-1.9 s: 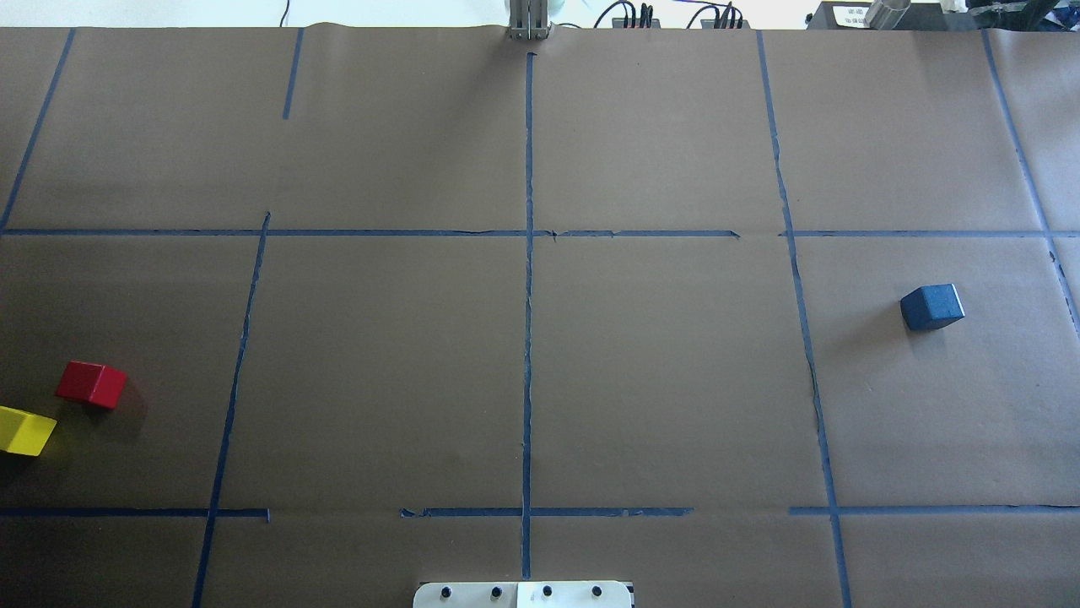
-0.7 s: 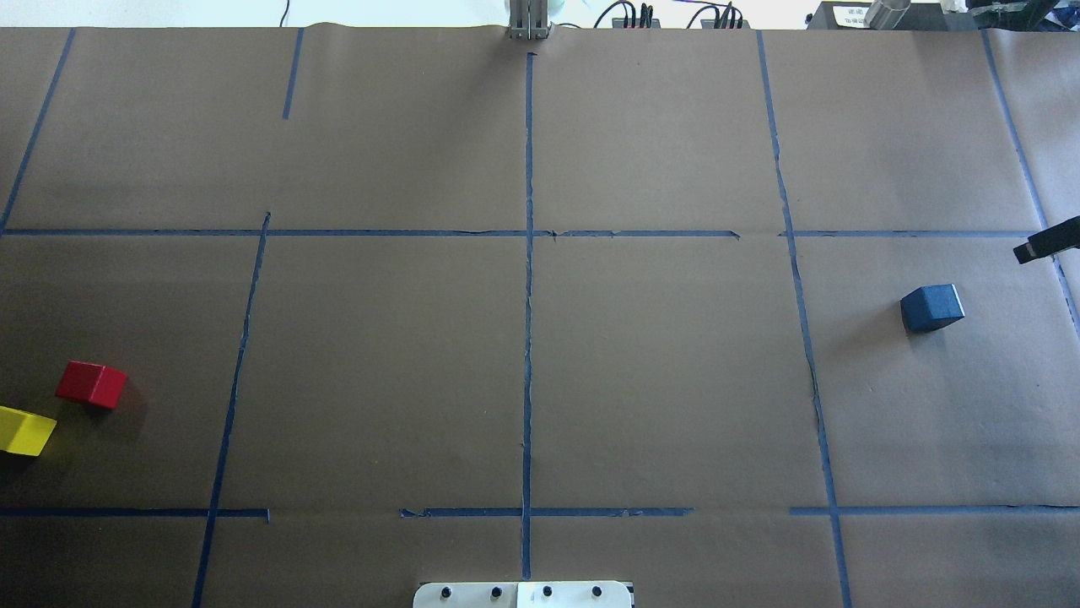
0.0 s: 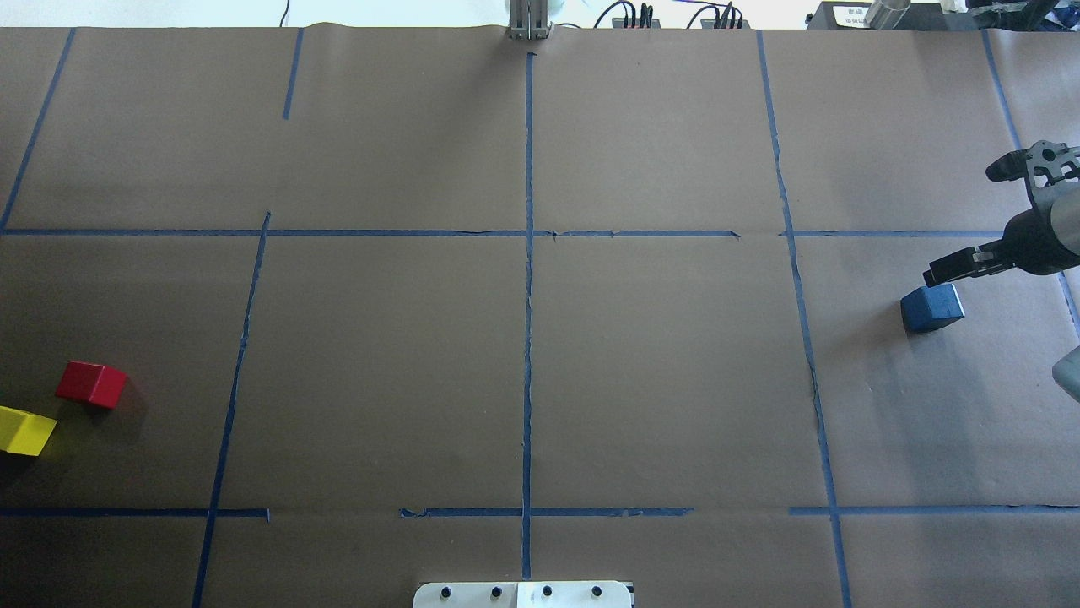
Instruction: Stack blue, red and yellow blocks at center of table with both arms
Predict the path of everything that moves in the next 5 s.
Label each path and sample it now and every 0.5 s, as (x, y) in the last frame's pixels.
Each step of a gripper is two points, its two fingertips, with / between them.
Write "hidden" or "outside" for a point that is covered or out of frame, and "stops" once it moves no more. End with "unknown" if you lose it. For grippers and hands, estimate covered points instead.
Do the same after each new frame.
blue block: (931, 307) (931, 307) (931, 307) (917, 295) (844, 267) (692, 271) (547, 297) (517, 311) stops
robot's right gripper: (925, 282)/(981, 270) (917, 303)/(973, 291) (909, 322)/(963, 310) (905, 316)/(937, 309) (835, 277)/(867, 271) (669, 282)/(704, 281) (525, 305)/(561, 308) (496, 320)/(534, 324) (487, 315)/(548, 321) (522, 255)/(589, 259) (705, 177)/(771, 169)

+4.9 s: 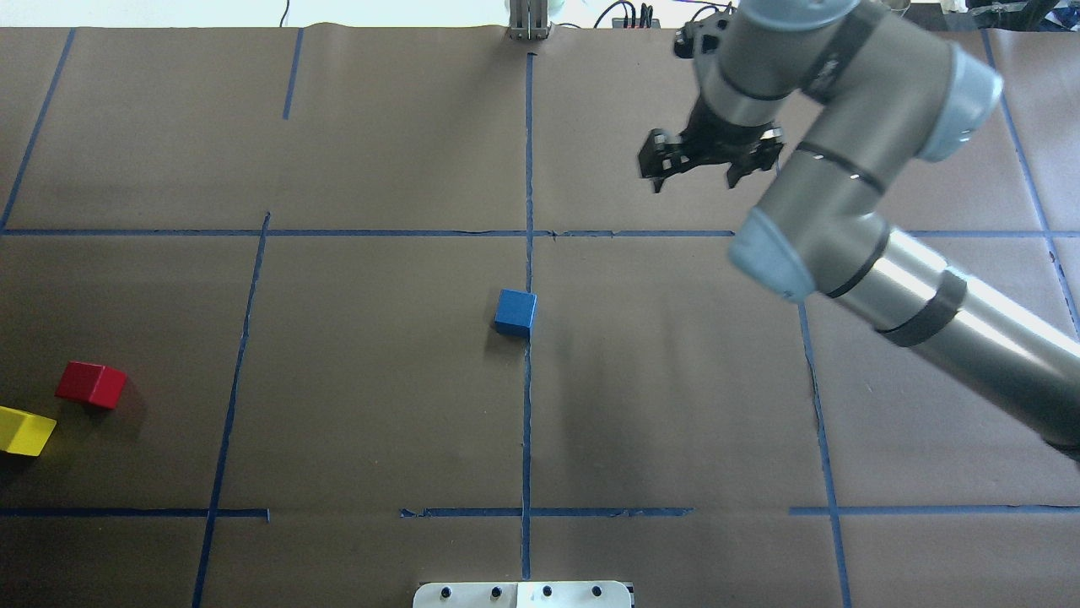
red block: (91, 385) (91, 385) (91, 385) (91, 385) (91, 385) (91, 385) (91, 385) (98, 382) (147, 359) (263, 310) (364, 307)
robot's left gripper: outside outside outside outside (4, 293)/(60, 308) (42, 350)/(103, 360) (58, 374)/(118, 385) (81, 381)/(121, 388) (132, 357)/(166, 364) (273, 304)/(310, 308) (447, 296)/(485, 298)
robot's right gripper: (659, 189)/(726, 184) (916, 176)/(976, 156) outside outside stops

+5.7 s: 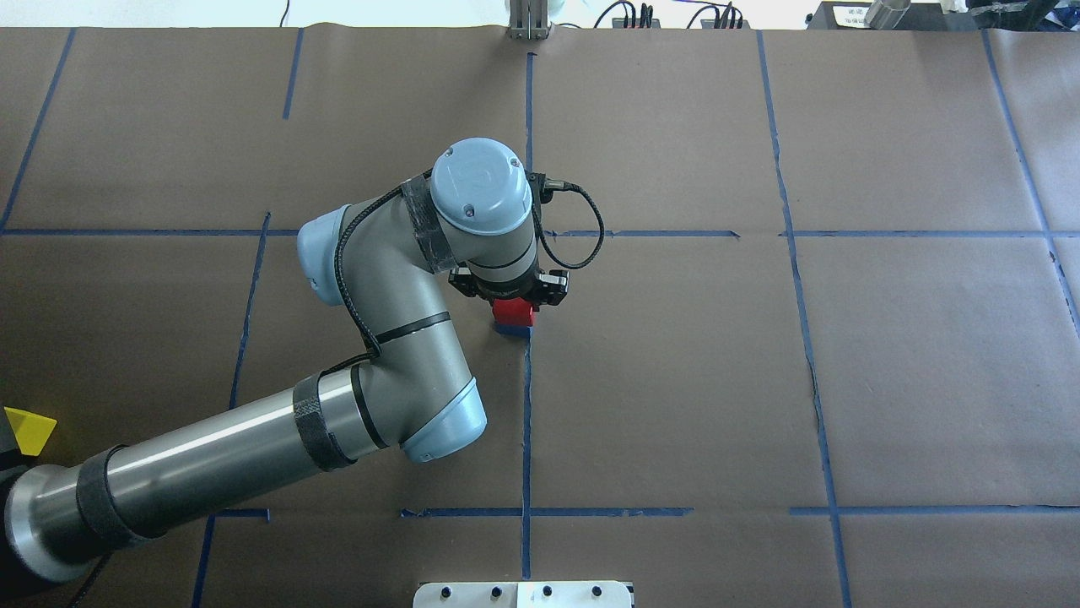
robot's left gripper: (499, 303)/(537, 307) (499, 304)/(536, 309) (497, 305)/(535, 310) (489, 299)/(549, 306) (437, 264)/(502, 274) (197, 243)/(257, 265) outside/(29, 354) outside outside outside/(16, 422) outside/(34, 444)

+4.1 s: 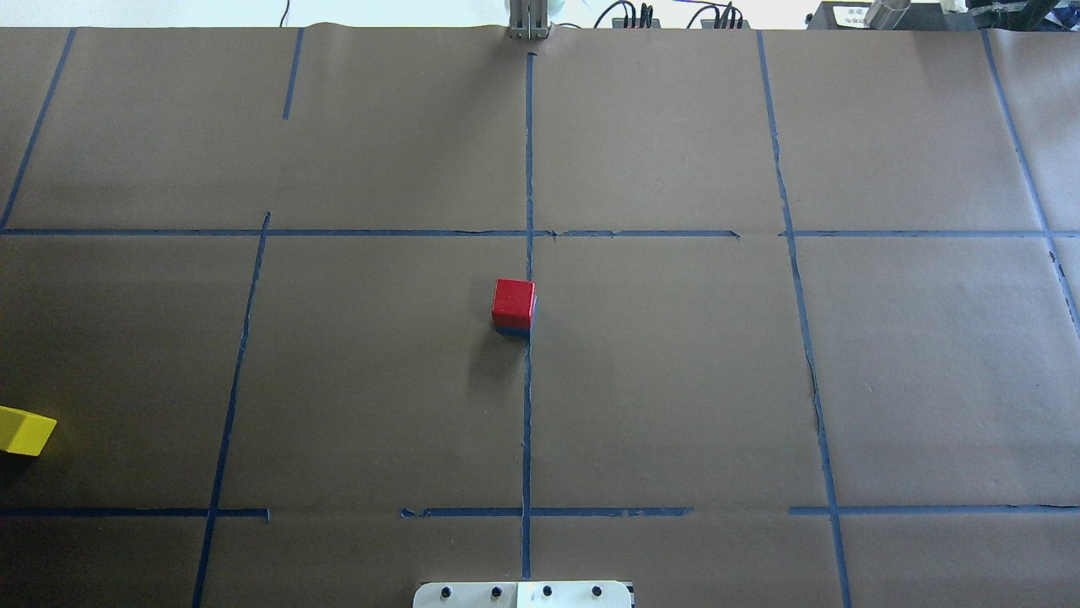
yellow block: (22, 431) (22, 431) (22, 431) (34, 425) (73, 406) (186, 363) (348, 304) (419, 292) (483, 285) (511, 284) (511, 284)
robot's left gripper: outside outside/(19, 425) outside/(35, 445) (7, 435)/(51, 447) (54, 418)/(86, 428) (164, 360)/(199, 369) (332, 310)/(373, 318) (468, 300)/(510, 305) (489, 299)/(530, 303) stops

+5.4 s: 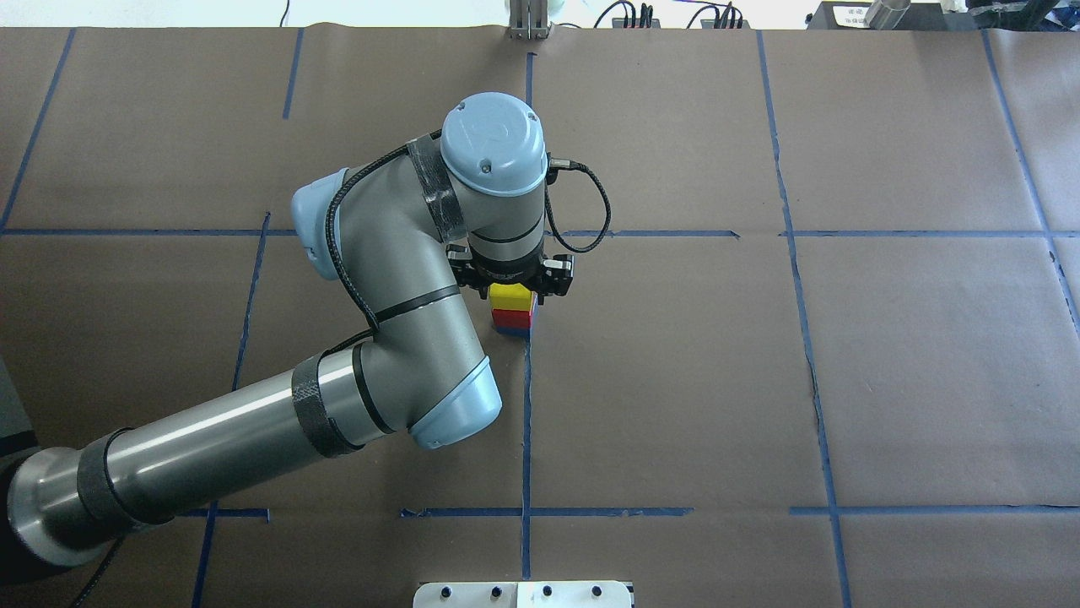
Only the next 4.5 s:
robot's left gripper: (490, 295)/(540, 301) (464, 264)/(534, 270) (334, 224)/(404, 236) (66, 200)/(133, 218) outside outside outside outside outside outside

